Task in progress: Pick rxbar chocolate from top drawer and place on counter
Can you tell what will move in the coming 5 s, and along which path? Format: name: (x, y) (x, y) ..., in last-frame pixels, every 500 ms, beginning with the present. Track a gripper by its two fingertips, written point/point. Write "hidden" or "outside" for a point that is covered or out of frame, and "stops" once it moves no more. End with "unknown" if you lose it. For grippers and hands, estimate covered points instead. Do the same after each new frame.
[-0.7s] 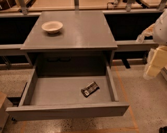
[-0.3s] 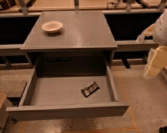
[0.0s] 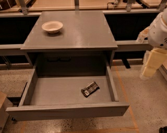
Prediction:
robot gripper with yellow fingers: (144, 78)/(139, 35) (137, 74)/(132, 34) (129, 77)/(126, 40) (120, 82)/(118, 48) (108, 85)/(105, 54) (110, 87)/(106, 55) (105, 88)/(103, 58) (102, 89)/(101, 61) (100, 90)/(99, 63) (96, 92)/(95, 66) (93, 93)/(92, 70)

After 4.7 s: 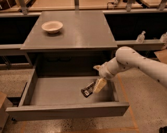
black rxbar chocolate bar: (90, 89) (90, 89) (90, 89) (90, 89) (91, 88) (91, 88) (93, 80) (93, 66) (94, 56) (94, 49) (92, 43)
robot gripper with yellow fingers: (95, 93)/(93, 67) (93, 94)/(92, 71) (91, 95)/(90, 74) (89, 95)/(89, 77) (89, 93)/(89, 80) (89, 91)/(88, 82) (89, 83)/(89, 75) (89, 69)/(89, 60) (90, 60)/(90, 50) (90, 53)/(91, 43) (89, 47)/(90, 37)

